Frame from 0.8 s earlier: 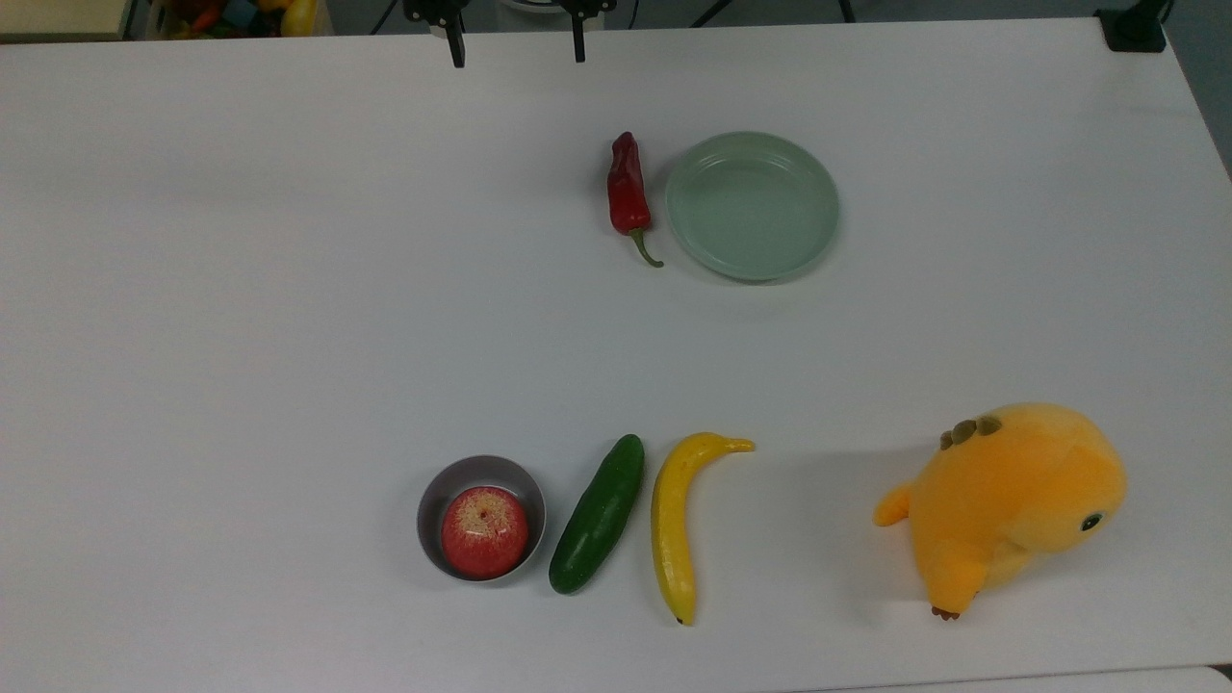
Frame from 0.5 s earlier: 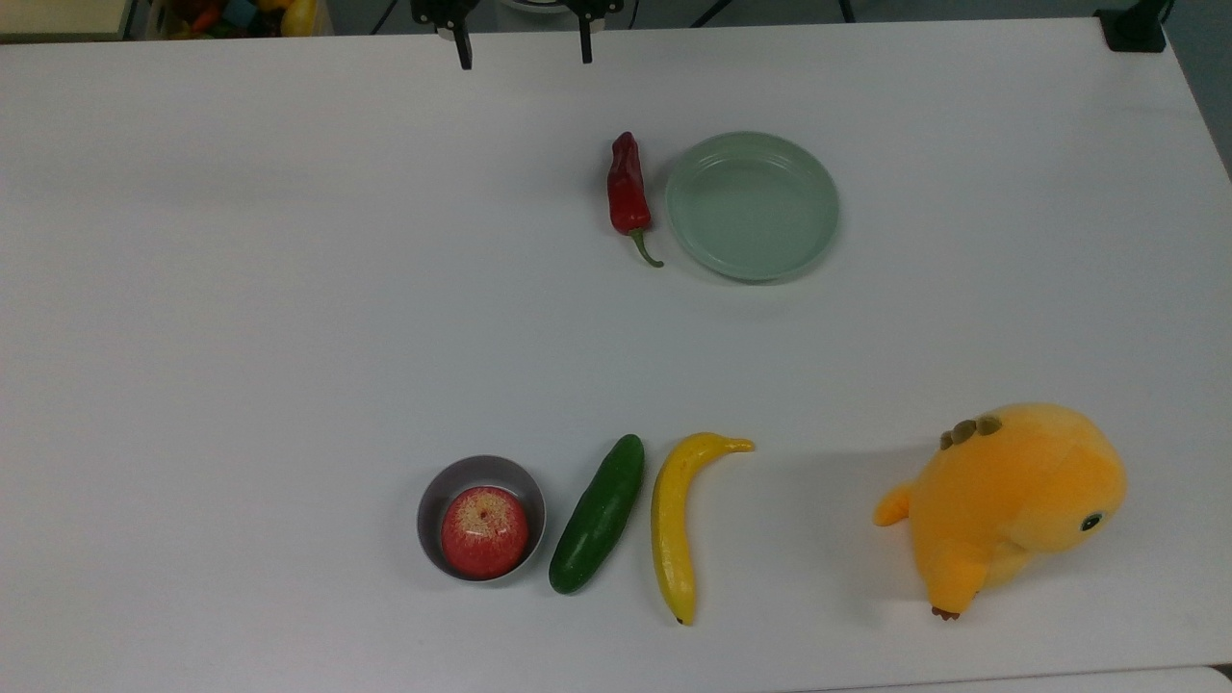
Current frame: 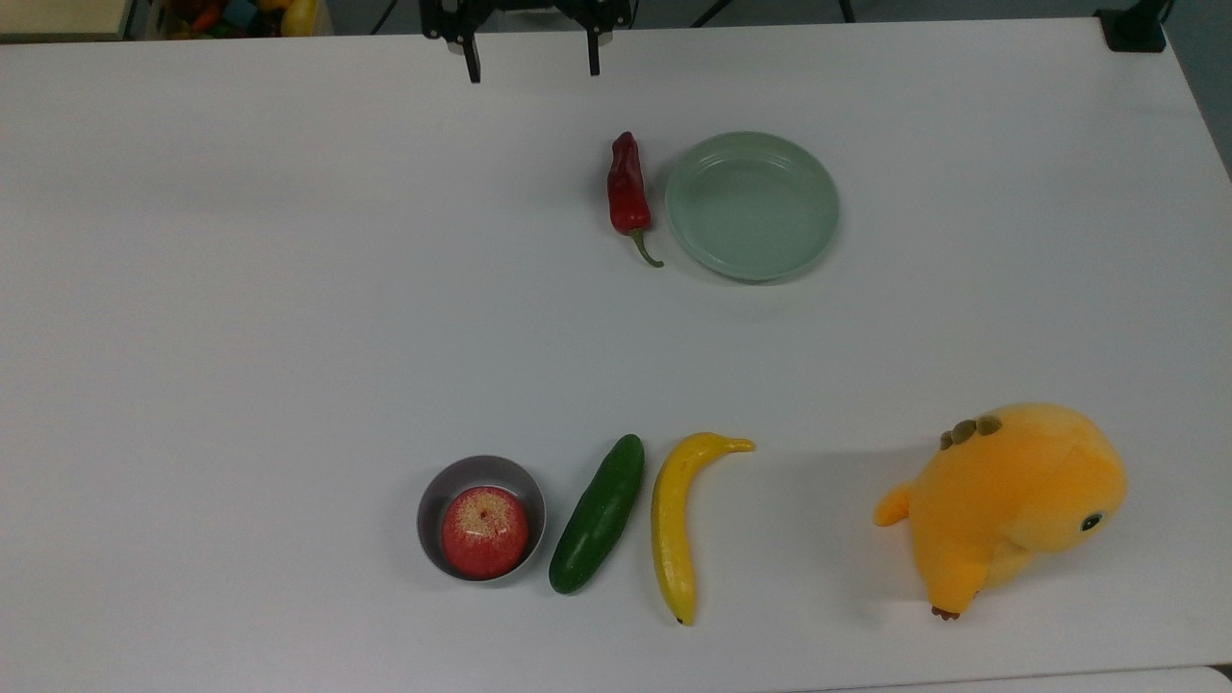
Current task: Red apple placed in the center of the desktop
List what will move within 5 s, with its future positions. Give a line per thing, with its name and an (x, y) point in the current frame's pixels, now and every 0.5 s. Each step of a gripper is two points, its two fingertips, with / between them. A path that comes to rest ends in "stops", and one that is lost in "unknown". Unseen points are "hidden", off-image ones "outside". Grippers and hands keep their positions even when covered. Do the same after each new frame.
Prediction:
red apple: (485, 531) (485, 531) (485, 531) (485, 531) (485, 531) (486, 531) (492, 529) (491, 529) (468, 469) (445, 295) (443, 166)
gripper: (479, 76)/(587, 69) (468, 210)/(579, 206) (463, 332)/(575, 334) (456, 434)/(564, 439) (434, 503)/(537, 509) (439, 528)/(537, 533) (454, 538)/(527, 541) (453, 538)/(526, 541) (431, 507)/(513, 512) (395, 288)/(480, 298) (400, 157)/(475, 160)

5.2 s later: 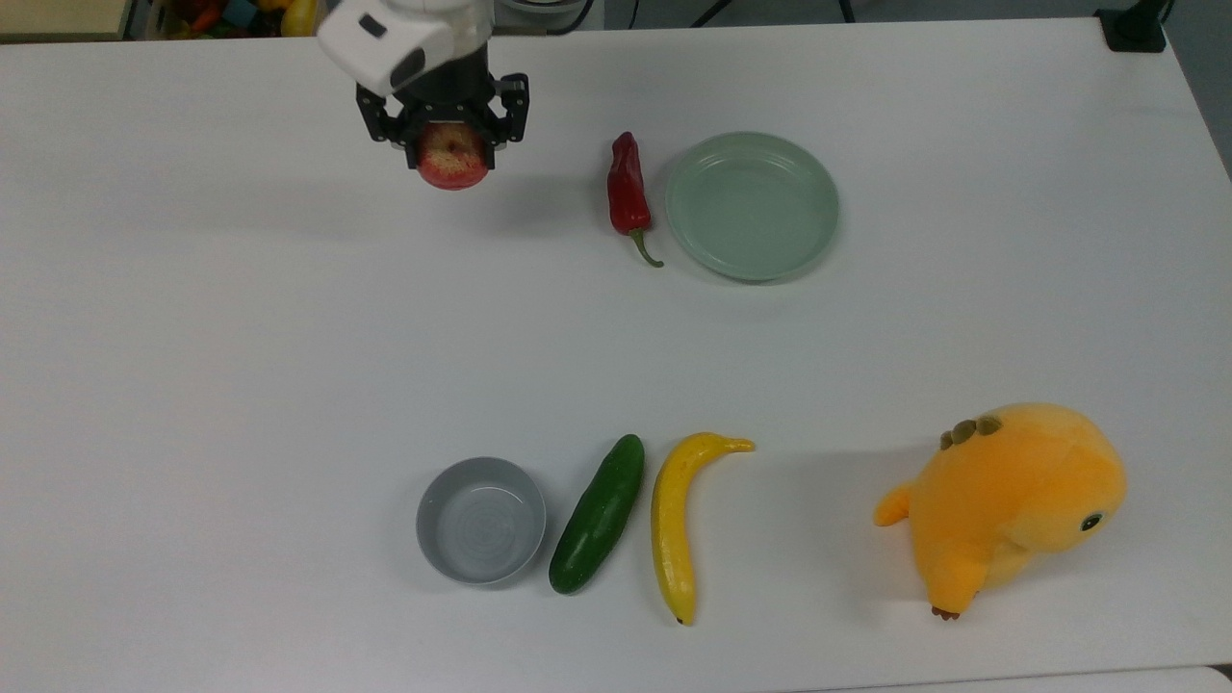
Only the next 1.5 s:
red apple: (450, 150) (473, 176) (479, 219) (474, 198)
gripper: (415, 162)/(485, 162) (445, 197)/(506, 195) (438, 223)/(514, 222) (425, 161)/(521, 173)

